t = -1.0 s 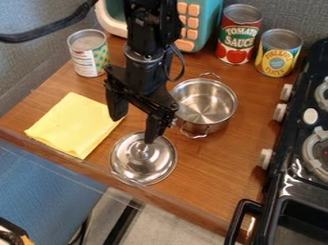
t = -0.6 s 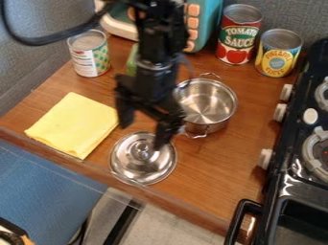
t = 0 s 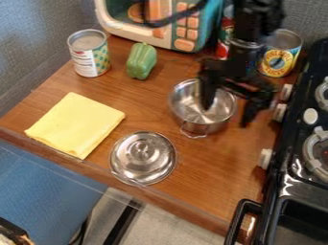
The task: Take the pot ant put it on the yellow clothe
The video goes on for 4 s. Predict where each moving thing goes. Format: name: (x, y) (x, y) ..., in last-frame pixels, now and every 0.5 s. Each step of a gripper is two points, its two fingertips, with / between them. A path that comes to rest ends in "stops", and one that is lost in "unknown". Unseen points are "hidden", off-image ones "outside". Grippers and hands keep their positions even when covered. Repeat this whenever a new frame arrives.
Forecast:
small steel pot: (203, 106) (203, 106) (203, 106) (187, 98) (112, 91) (72, 100) (62, 115) (59, 120) (60, 119)
black robot gripper: (207, 109)/(243, 126) (221, 111)/(253, 127) (224, 120)/(232, 127) (210, 107)/(216, 112) (137, 100)/(143, 104) (98, 109)/(104, 114) (86, 123)/(95, 128) (82, 121)/(101, 128) (81, 107)/(115, 120)

